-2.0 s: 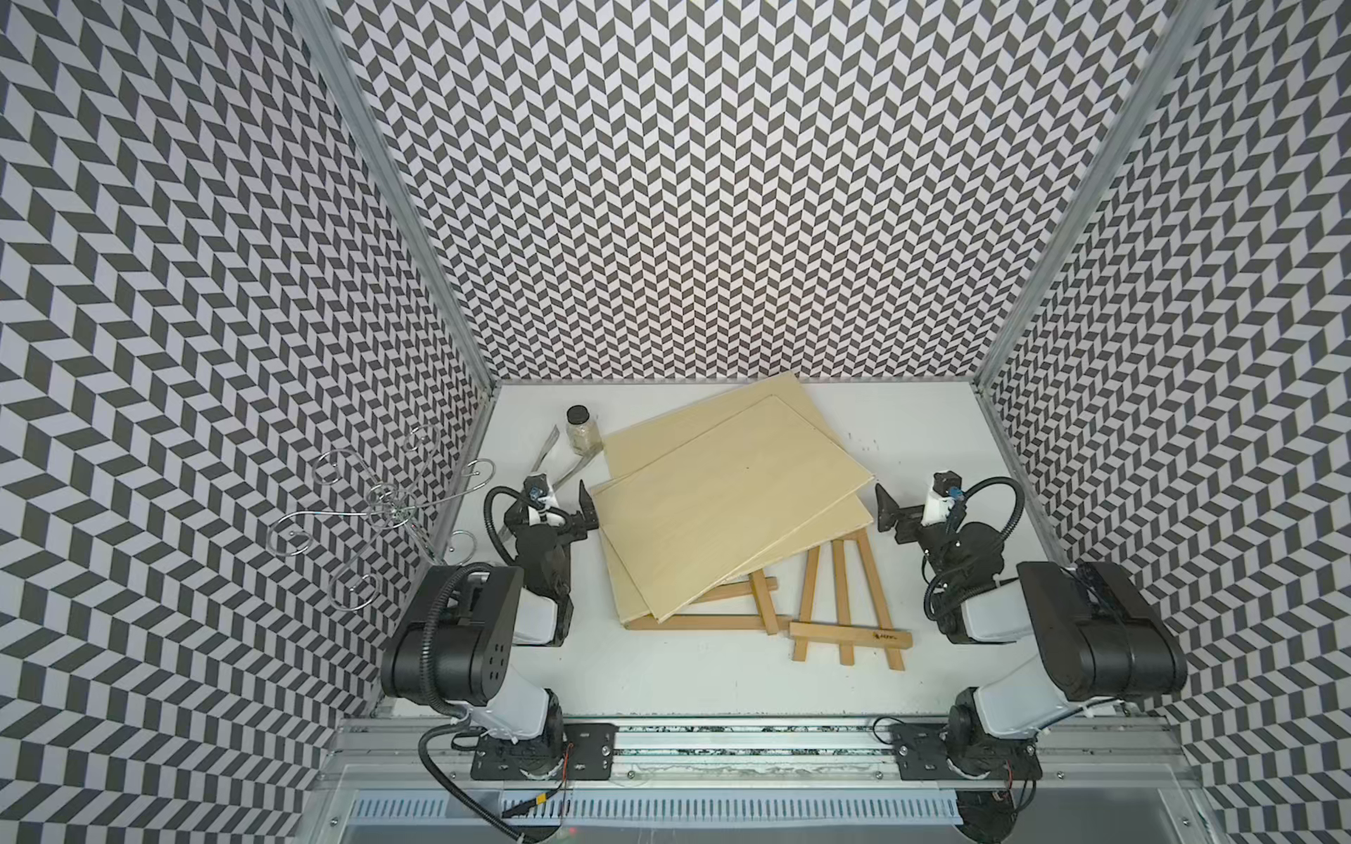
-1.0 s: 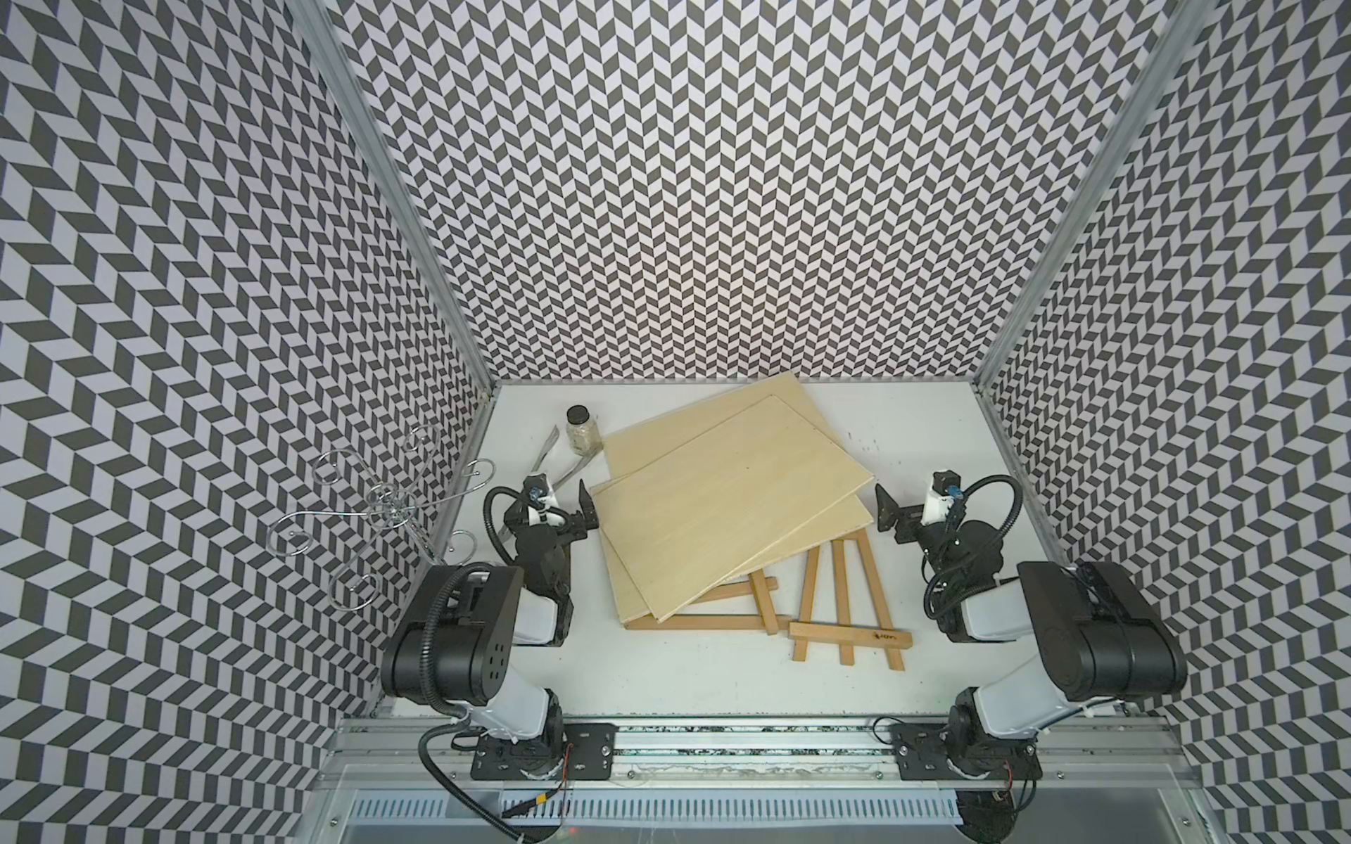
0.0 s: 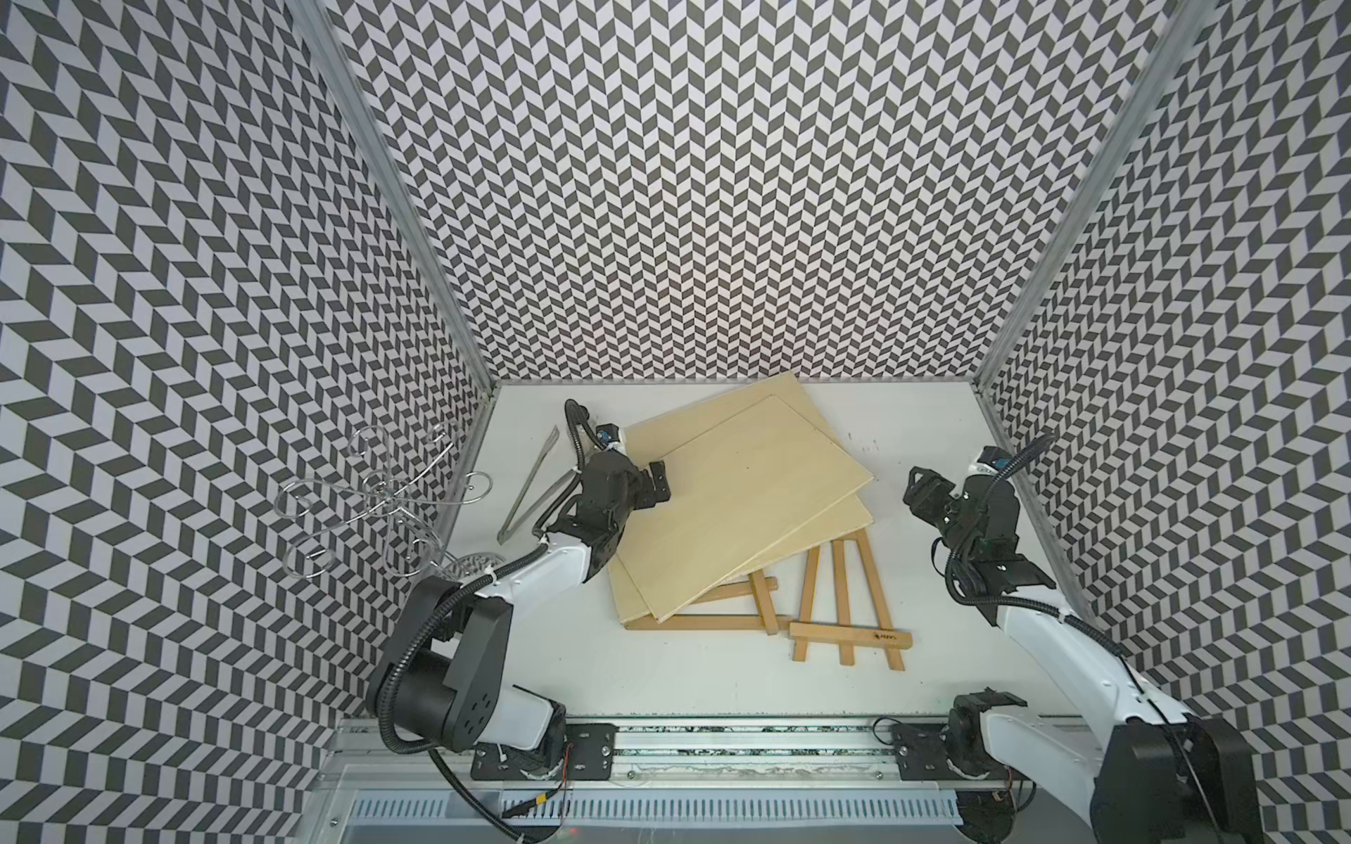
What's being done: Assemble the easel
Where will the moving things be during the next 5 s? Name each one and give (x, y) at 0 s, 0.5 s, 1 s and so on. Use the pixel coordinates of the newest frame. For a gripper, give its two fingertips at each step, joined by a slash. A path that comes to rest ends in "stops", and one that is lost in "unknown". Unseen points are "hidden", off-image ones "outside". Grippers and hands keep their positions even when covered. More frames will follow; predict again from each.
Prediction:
small wooden easel: (844, 597) (844, 597) (844, 597) (860, 587) (898, 543) (942, 471) (973, 413) (953, 410) (947, 413) (932, 415) (935, 414)
left gripper: (656, 462)/(667, 498) (741, 475)/(735, 513) (737, 468)/(733, 509) (727, 450)/(723, 489) (725, 446)/(721, 482) (722, 448)/(719, 484) (718, 449)/(716, 485) (710, 447)/(708, 483) (709, 450)/(709, 486) (703, 452)/(704, 487) (684, 452)/(689, 487)
right gripper: (914, 468)/(906, 500) (863, 532)/(855, 557) (863, 549)/(859, 578) (885, 534)/(877, 560) (935, 506)/(924, 533) (971, 442)/(961, 472) (991, 391)/(981, 423) (943, 394)/(934, 420) (927, 400)/(919, 425) (909, 407)/(899, 433) (892, 414)/(878, 441)

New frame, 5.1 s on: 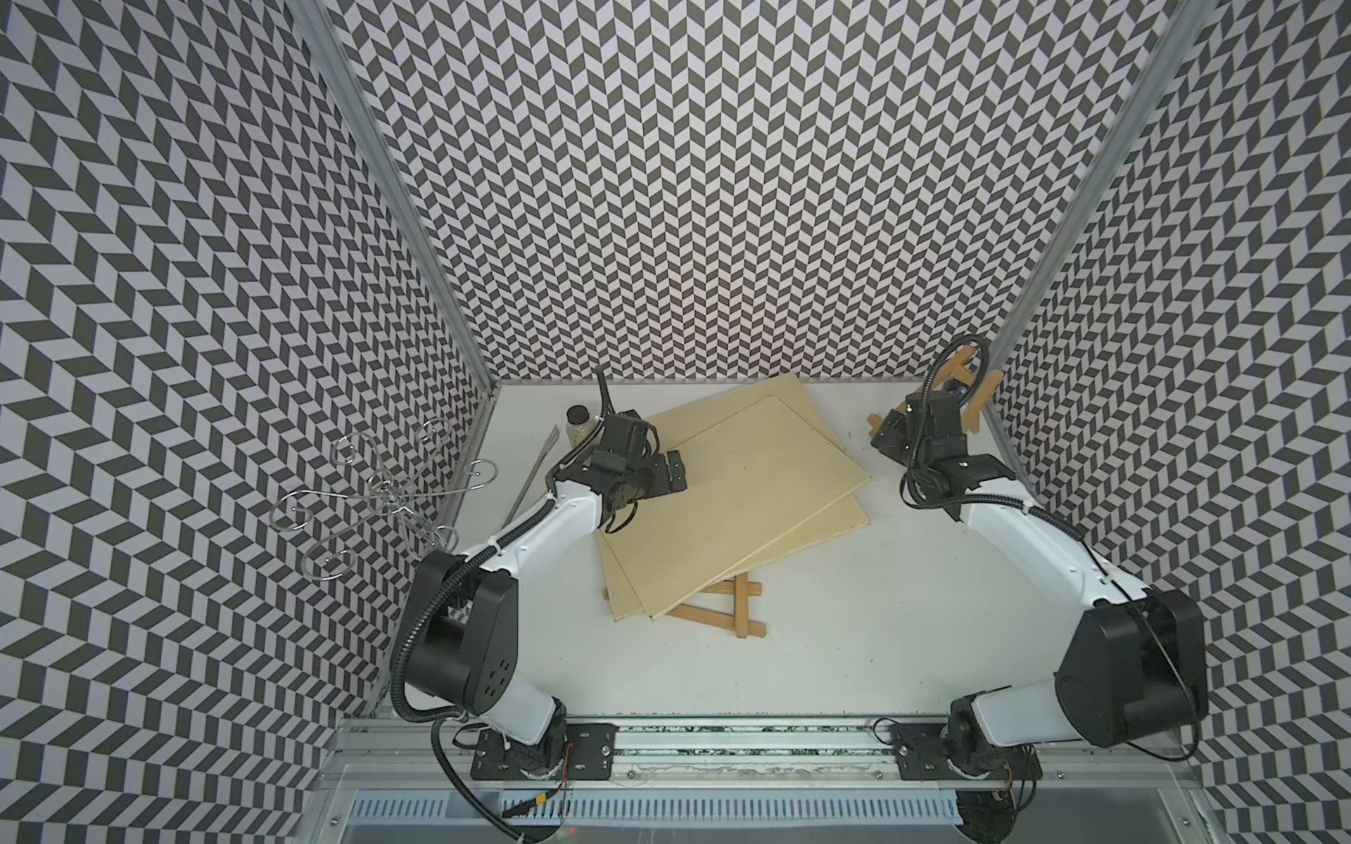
light plywood board: (722, 496) (722, 496) (722, 496) (723, 495) (728, 488) (735, 481) (735, 479) (738, 478) (747, 477) (765, 480) (772, 474)
light plywood board: (720, 511) (720, 511) (720, 511) (720, 511) (720, 511) (720, 510) (722, 509) (723, 508) (727, 506) (742, 506) (749, 504)
light plywood board: (726, 460) (726, 460) (726, 460) (726, 460) (727, 460) (729, 458) (730, 458) (732, 458) (738, 458) (756, 456) (764, 454)
left gripper: (680, 452)/(686, 487) (642, 479)/(650, 513) (638, 489)/(646, 522) (640, 483)/(648, 517) (649, 473)/(658, 507) (654, 464)/(663, 498) (653, 462)/(661, 495) (656, 458)/(665, 490) (664, 452)/(672, 483) (689, 441)/(694, 473) (705, 443)/(707, 474)
right gripper: (889, 416)/(874, 443) (847, 439)/(836, 462) (841, 454)/(835, 468) (838, 453)/(832, 466) (843, 451)/(837, 463) (855, 448)/(853, 460) (855, 450)/(853, 460) (855, 453)/(853, 462) (864, 459)/(862, 468) (876, 476)/(874, 484) (887, 475)/(885, 483)

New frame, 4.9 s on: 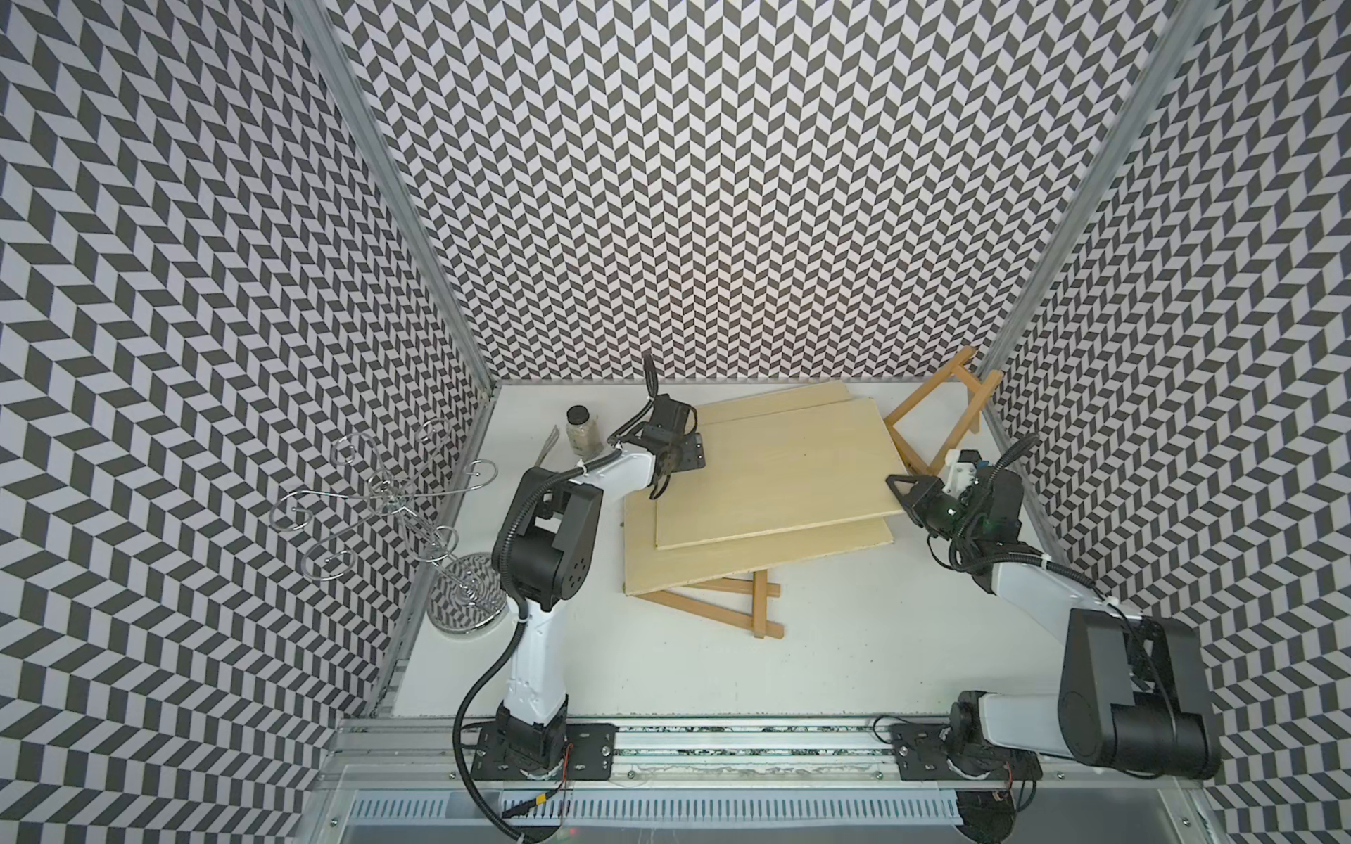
light plywood board: (773, 475) (770, 470) (762, 462) (752, 449) (743, 439) (734, 427) (717, 419) (702, 426) (696, 443) (699, 454) (705, 464)
left gripper: (701, 435)/(705, 466) (720, 475)/(714, 504) (756, 504)/(747, 515) (792, 519)/(787, 530) (760, 462)/(754, 475) (758, 433)/(751, 451) (742, 361)/(734, 381) (710, 325)/(705, 339) (706, 356)/(701, 364) (708, 397)/(702, 404) (714, 430)/(708, 437)
right gripper: (889, 475)/(887, 483) (880, 475)/(878, 483) (874, 460)/(872, 468) (859, 428)/(857, 437) (851, 414)/(849, 422) (842, 397)/(840, 405) (829, 394)/(826, 403) (824, 417)/(822, 425) (829, 445)/(825, 455) (837, 450)/(828, 463) (848, 451)/(837, 466)

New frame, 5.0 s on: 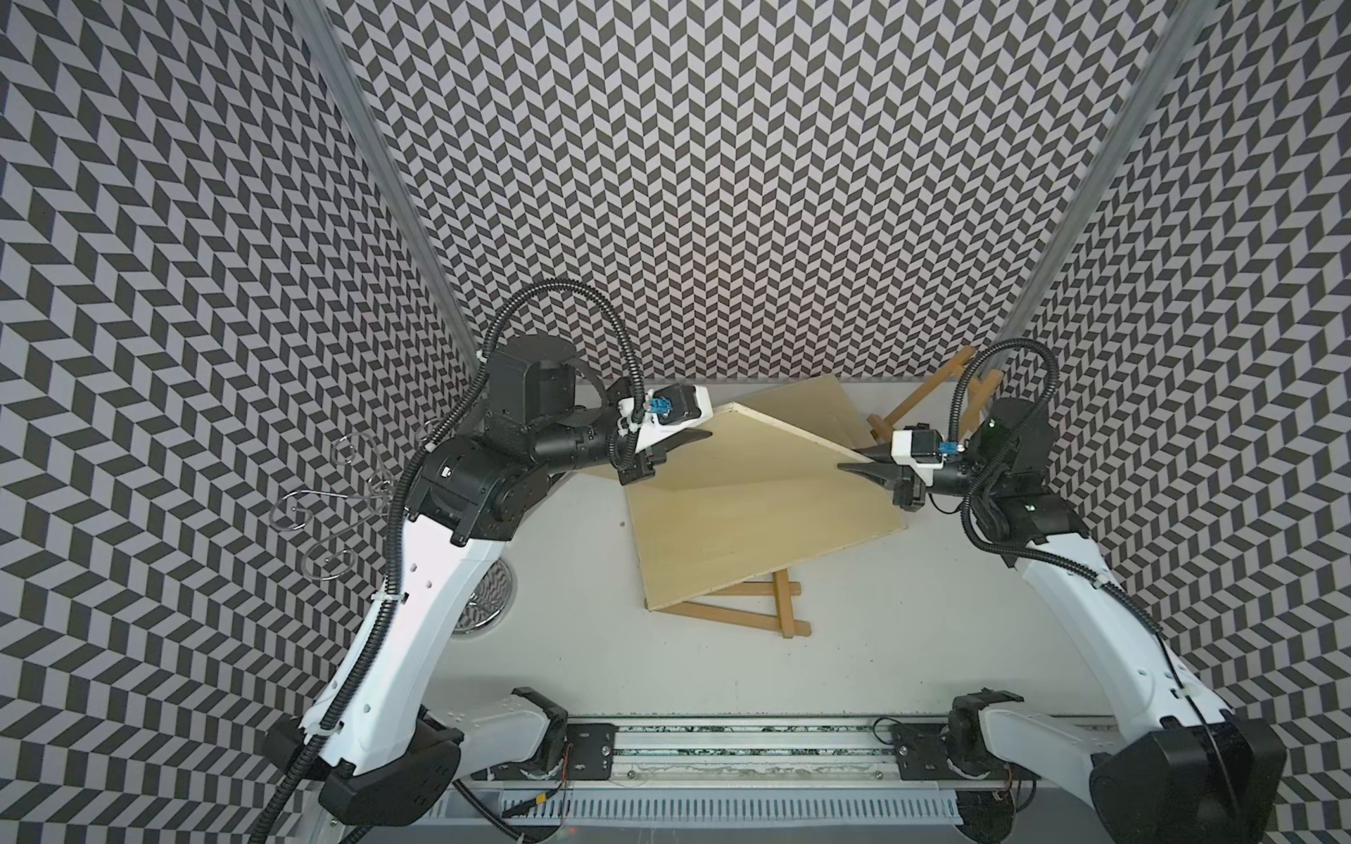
light plywood board: (705, 464) (709, 462) (713, 461) (717, 467) (719, 475) (724, 483) (724, 464) (728, 435) (808, 396) (882, 370) (926, 366)
left gripper: (713, 430)/(707, 437) (725, 425)/(721, 436) (734, 427)/(730, 441) (745, 443)/(741, 456) (748, 461)/(744, 475) (749, 479)/(745, 494) (756, 452)/(760, 490) (716, 372)/(768, 410) (728, 369)/(739, 396) (748, 384)/(740, 406) (758, 397)/(750, 416)
right gripper: (849, 452)/(838, 466) (836, 439)/(827, 468) (829, 410)/(819, 452) (797, 418)/(791, 453) (767, 451)/(766, 478) (749, 481)/(749, 494) (754, 454)/(749, 479) (791, 432)/(787, 443) (862, 383)/(860, 397) (925, 354)/(925, 368) (971, 351)/(971, 364)

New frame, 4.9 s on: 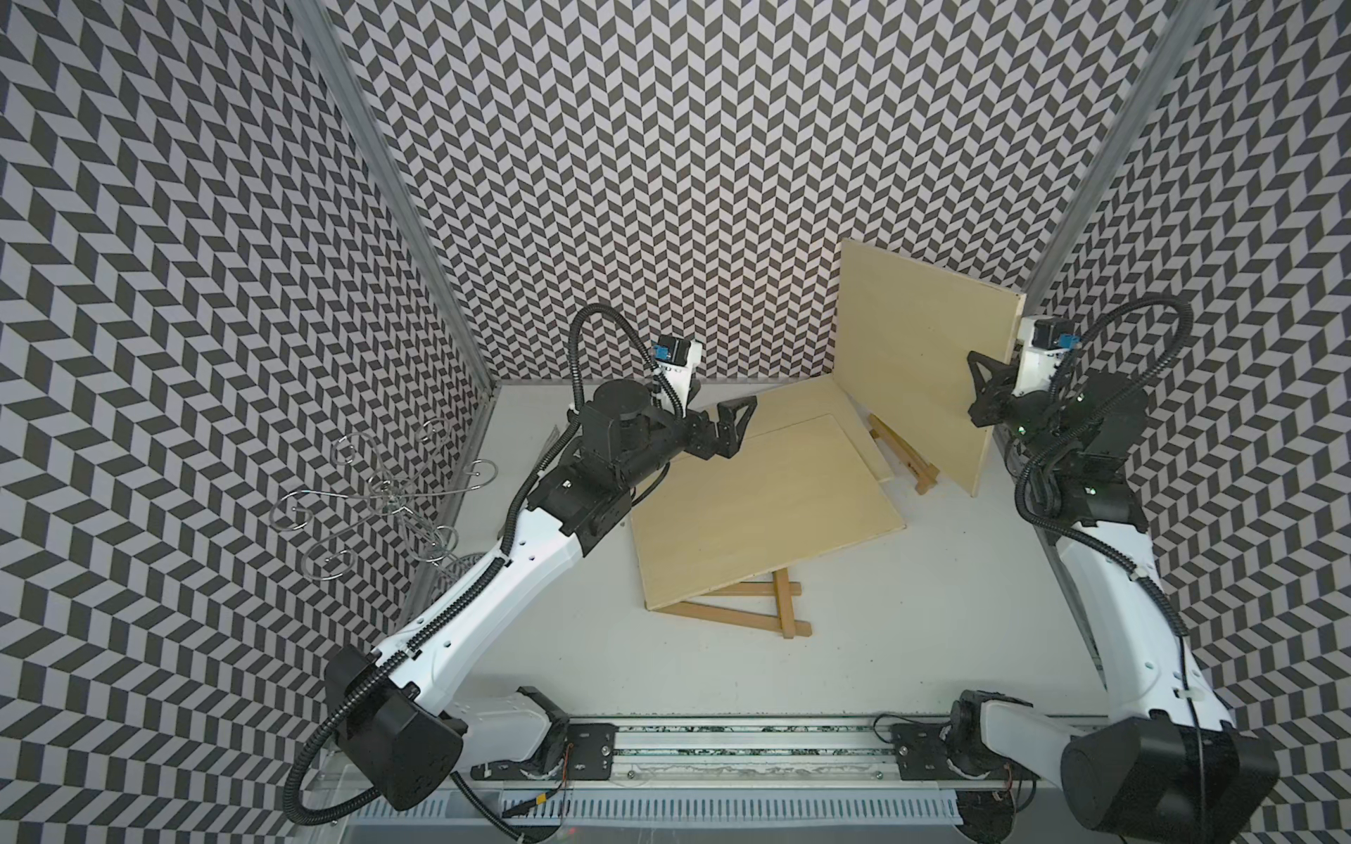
light plywood board: (925, 365) (937, 369) (943, 379) (943, 387) (947, 384) (951, 380) (961, 376) (968, 371) (971, 368) (967, 376) (973, 380)
right gripper: (969, 350)/(969, 363) (984, 356)/(983, 368) (990, 371)/(988, 383) (988, 391)/(986, 401) (994, 402)/(992, 412) (1000, 414)/(998, 423) (1013, 407)/(1010, 417) (1024, 422)/(1020, 431) (1028, 423)/(1023, 431) (1024, 428)/(1020, 437) (1041, 420)/(1041, 454)

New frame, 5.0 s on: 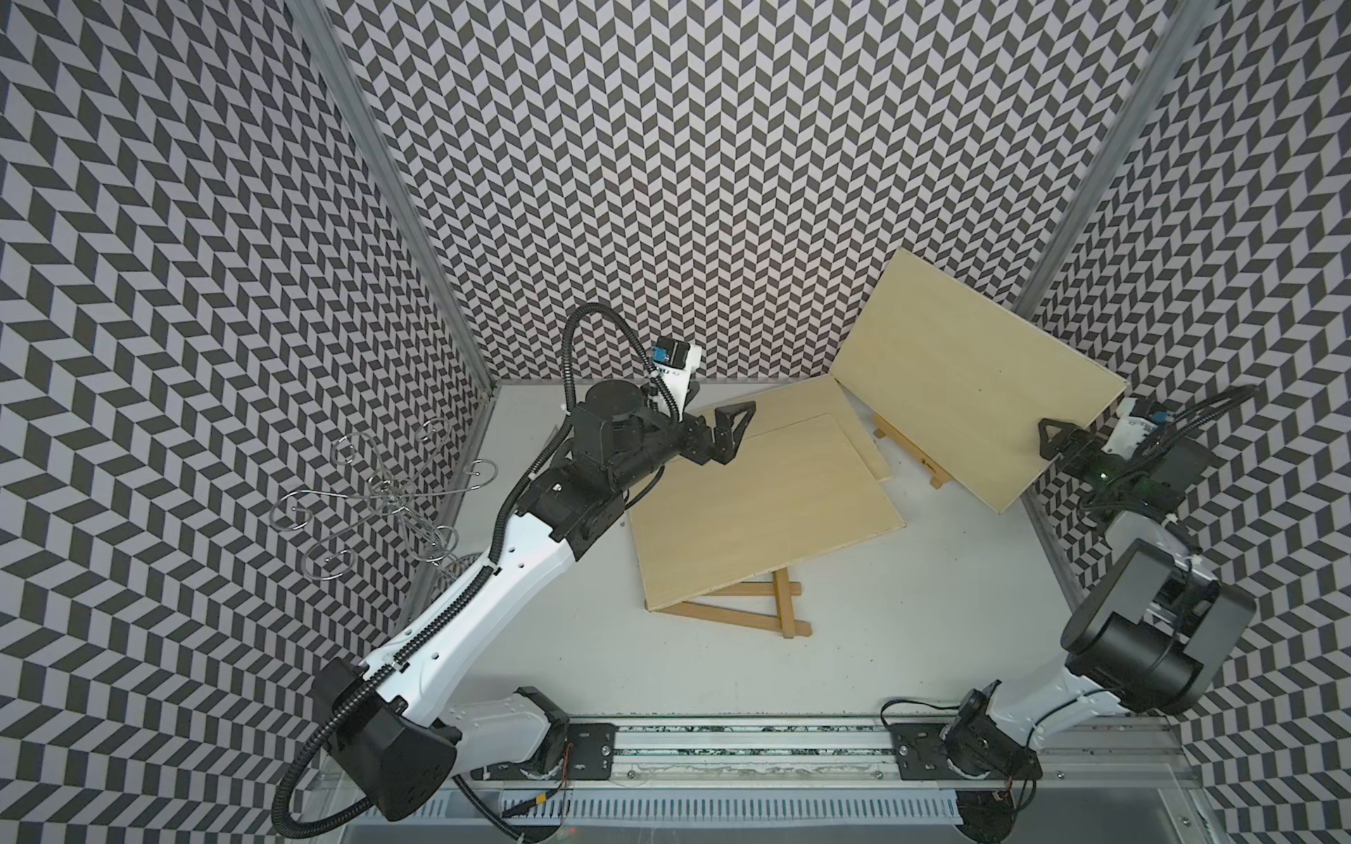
left gripper: (756, 401)/(747, 422) (745, 409)/(735, 443) (685, 448)/(689, 485) (663, 473)/(670, 508) (652, 496)/(660, 527) (657, 513)/(664, 536) (666, 513)/(669, 529) (671, 514)/(671, 525) (666, 509)/(664, 517) (666, 494)/(664, 503) (675, 487)/(673, 496)
right gripper: (1041, 420)/(1041, 454) (1096, 378)/(1072, 409) (841, 450)/(849, 487) (808, 424)/(818, 466) (827, 405)/(829, 444) (841, 427)/(834, 457) (844, 448)/(833, 476) (841, 464)/(831, 492) (835, 469)/(826, 497) (815, 462)/(809, 492) (794, 454)/(792, 485)

